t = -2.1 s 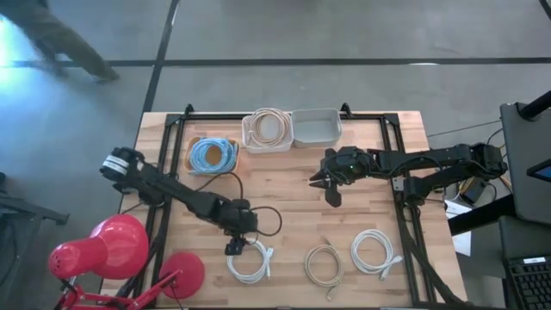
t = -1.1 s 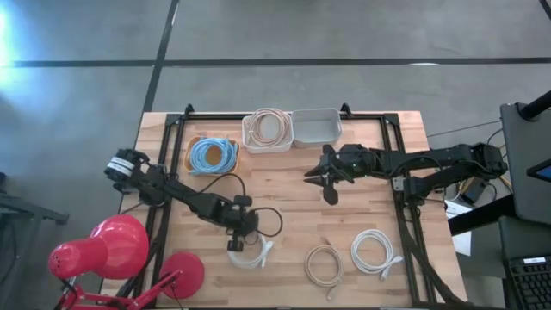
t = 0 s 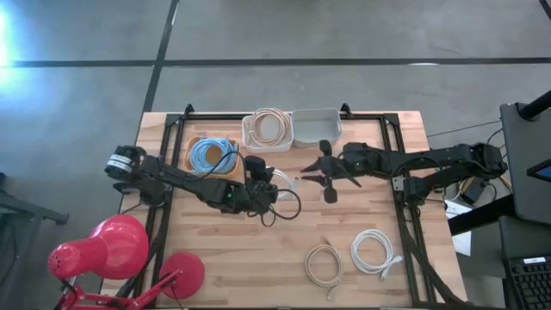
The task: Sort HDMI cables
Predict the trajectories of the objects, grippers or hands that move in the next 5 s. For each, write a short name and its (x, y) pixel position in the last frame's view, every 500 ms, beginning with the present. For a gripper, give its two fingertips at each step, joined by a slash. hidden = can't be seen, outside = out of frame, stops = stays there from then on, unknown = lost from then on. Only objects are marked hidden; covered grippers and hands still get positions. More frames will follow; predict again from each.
white coiled cable: (275, 184) (274, 182) (274, 180) (275, 179) (278, 175) (299, 140) (313, 122) (315, 124) (316, 119) (316, 122) (316, 127)
robot's left gripper: (272, 169)/(273, 170) (271, 164)/(271, 165) (270, 161)/(270, 162) (269, 161)/(270, 162) (269, 159)/(270, 164) (268, 157)/(271, 165) stops
robot's right gripper: (301, 177)/(301, 172) (297, 178)/(296, 170) (278, 176)/(280, 165) (278, 167)/(279, 163) (286, 165)/(287, 164) (314, 124)/(315, 122) (324, 118)/(324, 117) (315, 122)/(315, 121) (320, 114)/(322, 108) (327, 112)/(330, 107) (336, 151)/(338, 146)

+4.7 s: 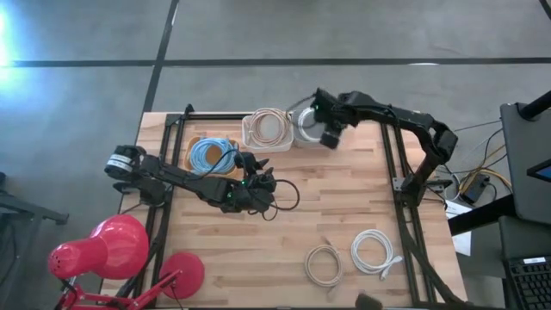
white coiled cable: (374, 253) (374, 253) (374, 253) (373, 254) (372, 256) (363, 253) (340, 214) (320, 145) (320, 118) stops
robot's left gripper: (267, 158)/(271, 166) (265, 160)/(269, 168) (265, 160)/(270, 168) (265, 160)/(270, 168) (273, 175)/(276, 184) stops
robot's right gripper: (332, 128)/(334, 123) (342, 166)/(343, 159) (368, 218)/(369, 209) (370, 238)/(371, 228) (368, 242)/(369, 233) (366, 241)/(366, 240) (342, 200)/(342, 199) (335, 128)/(337, 127) (334, 112)/(335, 111) (328, 113)/(332, 110) (325, 116)/(331, 110)

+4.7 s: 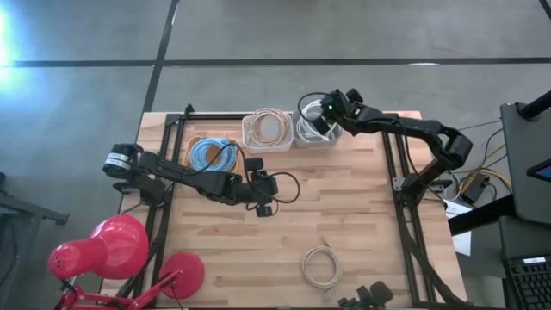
beige coiled cable: (321, 268) (321, 268) (321, 268) (321, 268) (321, 268) (320, 262) (307, 216) (280, 140) (271, 121) (263, 124) (262, 126)
robot's left gripper: (275, 177)/(277, 187) (274, 178)/(276, 187) (273, 179)/(275, 189) (277, 183)/(278, 193) (279, 192)/(279, 202) (279, 192)/(279, 202) (274, 188)/(273, 198) (256, 159)/(259, 169) (254, 162)/(257, 172) stops
robot's right gripper: (327, 109)/(333, 105) (319, 136)/(323, 130) (324, 201)/(325, 194) (325, 240)/(325, 232) (321, 255)/(321, 247) (322, 251)/(321, 248) (311, 201)/(311, 199) (292, 127)/(293, 125) (281, 111)/(283, 110) (274, 115)/(276, 113) (276, 119)/(278, 117)

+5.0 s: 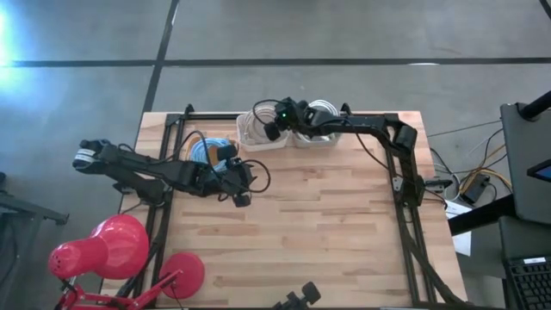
robot's left gripper: (252, 164)/(256, 174) (252, 164)/(256, 174) (250, 161)/(254, 171) (233, 153)/(238, 162) (219, 153)/(223, 162) (212, 153)/(216, 161) (213, 158)/(216, 166) (212, 160)/(215, 167) (213, 162)/(216, 170) stops
robot's right gripper: (276, 119)/(278, 117) (274, 120)/(279, 116) (265, 128)/(271, 122) (283, 138)/(288, 129) (310, 173)/(309, 162) (339, 181)/(337, 170) (352, 184)/(350, 173) (353, 183)/(351, 173) (351, 179)/(350, 169) stops

